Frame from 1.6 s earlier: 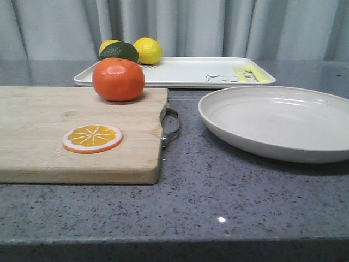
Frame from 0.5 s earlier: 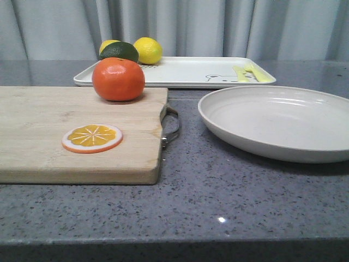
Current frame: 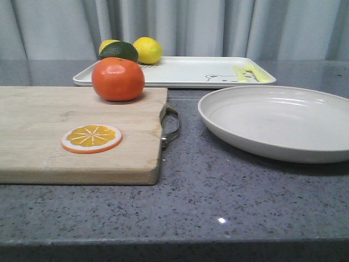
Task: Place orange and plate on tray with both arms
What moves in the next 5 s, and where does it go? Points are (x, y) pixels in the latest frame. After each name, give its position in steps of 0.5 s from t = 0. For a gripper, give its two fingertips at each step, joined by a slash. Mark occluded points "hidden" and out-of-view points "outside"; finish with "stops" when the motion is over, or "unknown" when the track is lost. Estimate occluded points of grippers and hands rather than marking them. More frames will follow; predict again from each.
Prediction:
whole orange: (118, 80) (118, 80) (118, 80) (118, 80) (118, 80) (118, 80) (118, 80) (118, 80) (118, 79) (149, 64) (181, 48)
robot's left gripper: outside outside outside outside outside outside (87, 30)/(126, 21) (97, 58)/(135, 51) (101, 72)/(137, 66) (105, 71)/(133, 67) (129, 36)/(158, 30)

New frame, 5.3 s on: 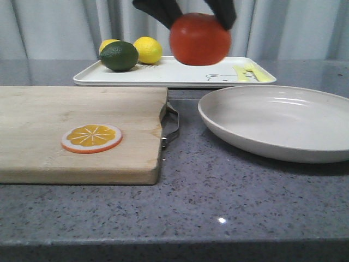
whole orange: (200, 39) (239, 71) (278, 103) stops
robot's left gripper: (186, 31)/(219, 24) (262, 75)/(303, 71) (265, 91)/(304, 89) (263, 89)/(309, 86) (265, 59)/(304, 54) outside outside outside outside stops

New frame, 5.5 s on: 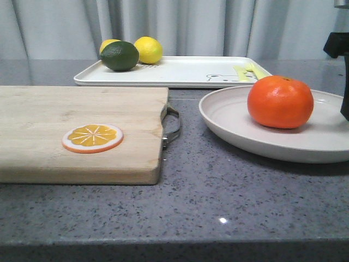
whole orange: (280, 103) (280, 103) (273, 102) (258, 40) (235, 3) (207, 11) (194, 23) (186, 36) (186, 45) (186, 49) (186, 53)
round white plate: (289, 123) (289, 125) (281, 123) (266, 58) (241, 19) (211, 23) (197, 34) (188, 45) (188, 54) (188, 57) (187, 61)
robot's right gripper: outside outside outside (345, 46)/(348, 47) (298, 5)/(300, 6) (255, 27)/(257, 28) (234, 43)/(236, 44) (232, 48)/(233, 49) (230, 56)/(232, 56) (230, 55)/(232, 56) (229, 61)/(231, 62)

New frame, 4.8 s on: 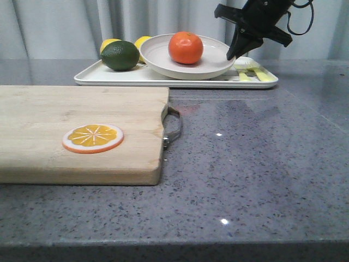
whole orange: (186, 49) (187, 59) stops
round white plate: (188, 57) (186, 67) stops
robot's right gripper: (230, 55)/(232, 56) (227, 60)/(232, 62) (228, 42)/(235, 45) (254, 1)/(254, 1) outside outside outside stops

